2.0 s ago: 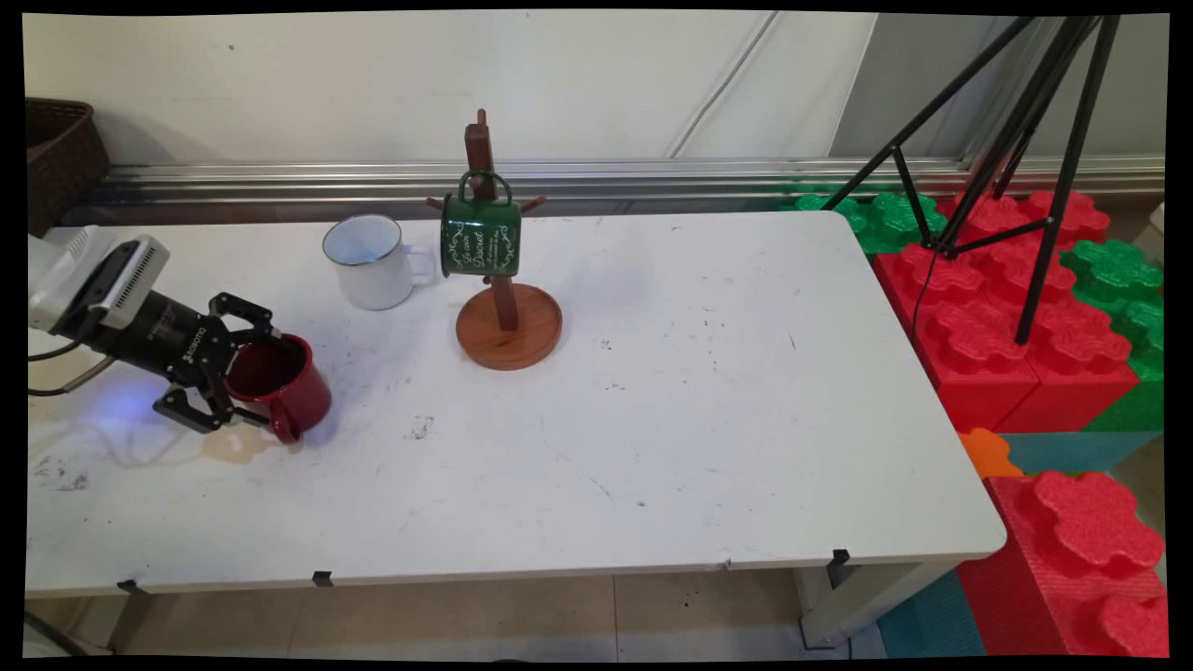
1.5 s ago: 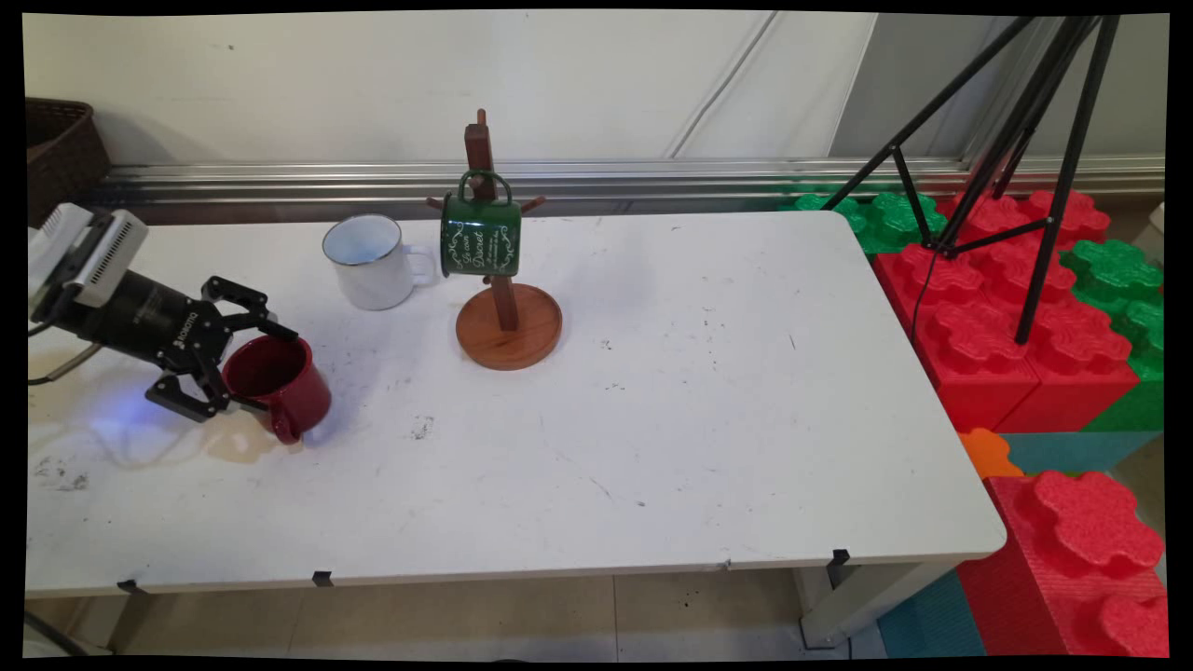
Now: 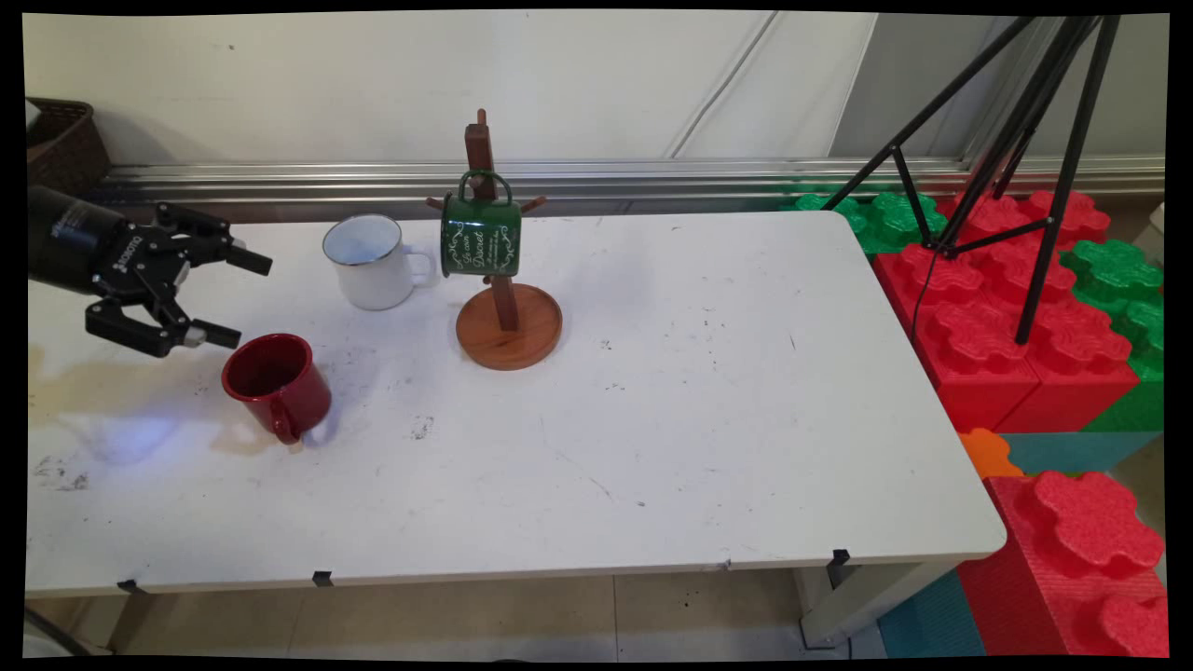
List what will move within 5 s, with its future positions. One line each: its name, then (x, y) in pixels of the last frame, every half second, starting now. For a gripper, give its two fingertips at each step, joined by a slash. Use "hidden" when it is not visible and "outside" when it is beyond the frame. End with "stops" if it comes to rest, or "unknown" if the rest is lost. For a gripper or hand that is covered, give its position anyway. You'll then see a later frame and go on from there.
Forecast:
black two-finger gripper: (268, 267)/(237, 339) (274, 250)/(242, 321) (293, 233)/(263, 301) (329, 219)/(302, 284) (377, 216)/(357, 274) (418, 218)/(404, 269) (447, 219)/(439, 268) (470, 221)/(468, 266) (476, 231)/(481, 261) (478, 240)/(486, 259) (477, 242)/(485, 257)

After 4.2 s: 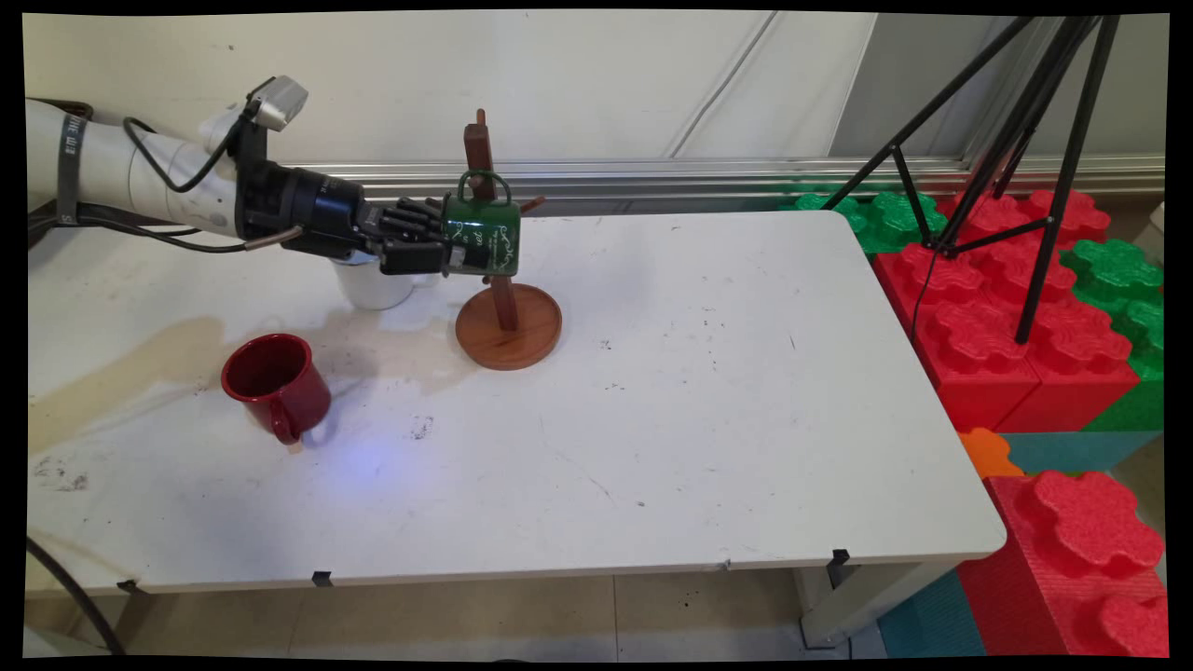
green patterned mug: (481, 233) (484, 236) (480, 232) (470, 235) (451, 246) (415, 250) (374, 243) (333, 235) (301, 239) (285, 250) (274, 262)
black two-finger gripper: (477, 237)/(485, 259) (479, 243)/(486, 259) (476, 239)/(483, 256) (465, 245)/(471, 262) (446, 259)/(450, 278) (412, 264)/(413, 283) (374, 261)/(371, 278) (334, 253)/(330, 269) (302, 257)/(297, 272) (286, 268)/(280, 283) (274, 281)/(268, 295)

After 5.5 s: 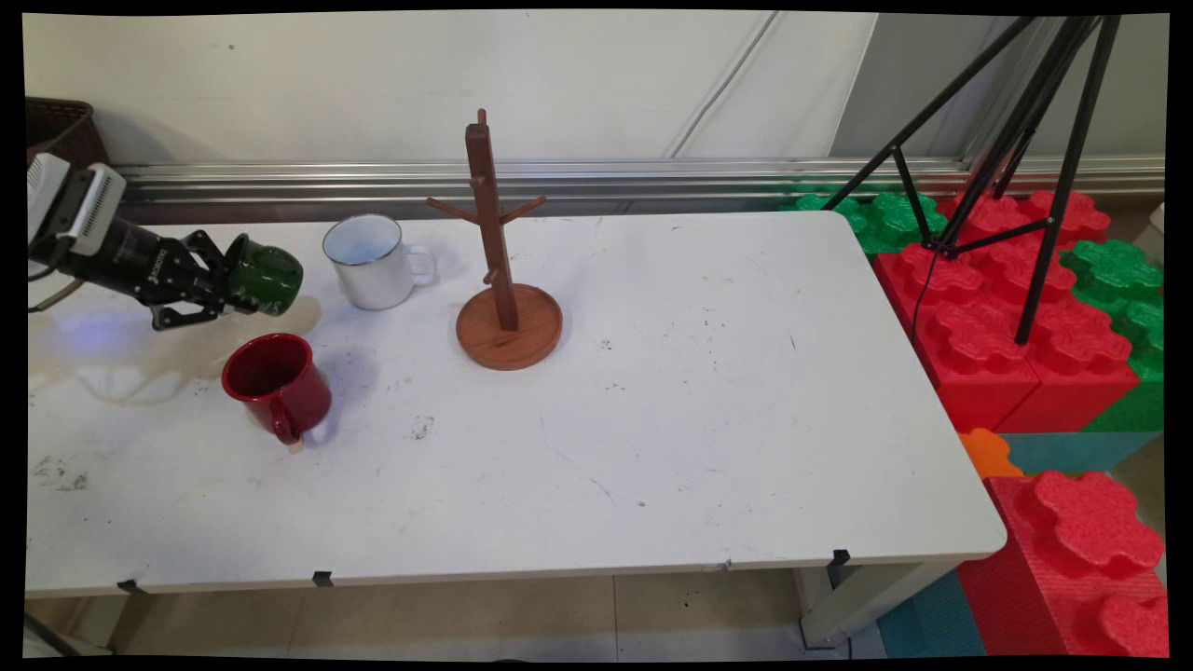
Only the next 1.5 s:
green patterned mug: (263, 276) (270, 285) (277, 294) (281, 300)
black two-finger gripper: (261, 295)/(255, 308) (267, 303)/(261, 316) (272, 311)/(267, 324) (276, 317)/(270, 330)

